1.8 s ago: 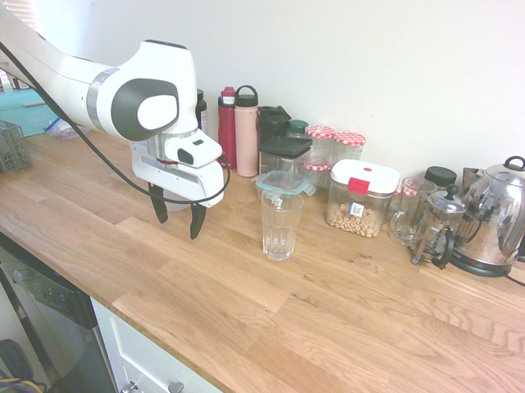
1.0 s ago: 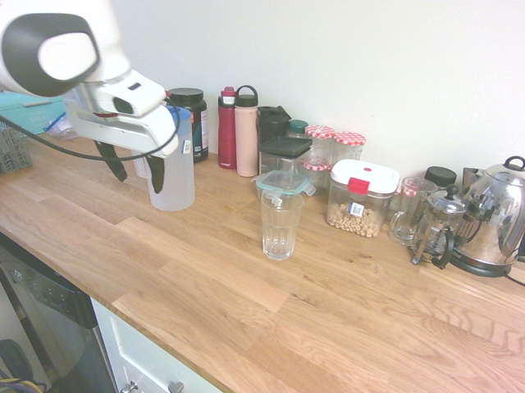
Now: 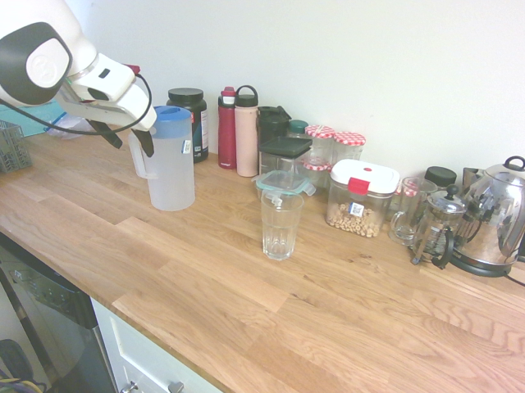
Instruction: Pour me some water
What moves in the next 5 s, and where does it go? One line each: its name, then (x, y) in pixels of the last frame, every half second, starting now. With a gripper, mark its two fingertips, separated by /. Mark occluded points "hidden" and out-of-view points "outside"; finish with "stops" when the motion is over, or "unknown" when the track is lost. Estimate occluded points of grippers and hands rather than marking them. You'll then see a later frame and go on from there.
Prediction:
translucent pitcher with blue lid: (167, 159) (167, 159) (167, 159) (168, 159) (169, 158) (170, 157) (174, 132) (220, 96) (277, 125) (330, 149) (372, 203)
gripper: (149, 152)/(119, 145) (157, 146)/(127, 141) (164, 146)/(138, 141) (159, 146)/(145, 144) (154, 145)/(151, 145) (152, 143)/(149, 142) (164, 113)/(160, 112) (222, 66)/(218, 66) (302, 97)/(298, 97) (354, 108)/(350, 109) (392, 152)/(388, 153)

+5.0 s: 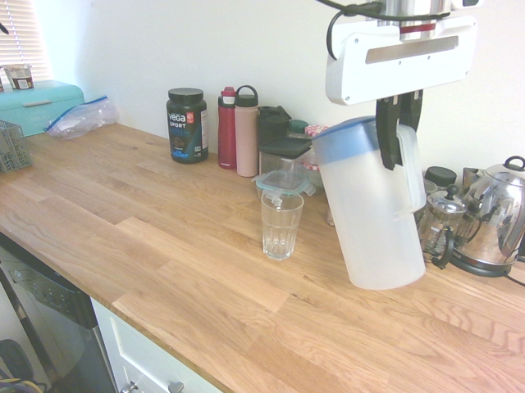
translucent pitcher with blue lid: (372, 203) (359, 233) (351, 226) (349, 223) (343, 227) (340, 225) (333, 200) (317, 143) (302, 87) (199, 53) (152, 91)
gripper: (392, 152)/(388, 153) (378, 183)/(375, 185) (358, 178)/(355, 180) (350, 163)/(347, 165) (339, 167)/(337, 169) (335, 168)/(332, 171) (346, 164)/(344, 167) (353, 152)/(351, 154) (333, 34)/(330, 36) (216, 29)/(212, 30) (158, 77)/(155, 78)

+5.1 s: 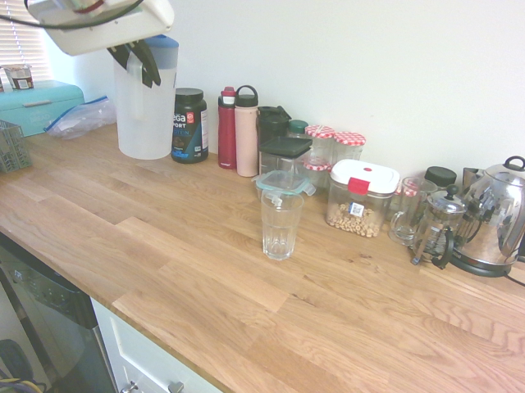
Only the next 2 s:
translucent pitcher with blue lid: (146, 97) (168, 127) (168, 145) (171, 154) (173, 158)
gripper: (155, 82)/(152, 83) (168, 112)/(165, 113) (169, 134)/(167, 134) (173, 142)/(170, 142) (174, 148)/(172, 149)

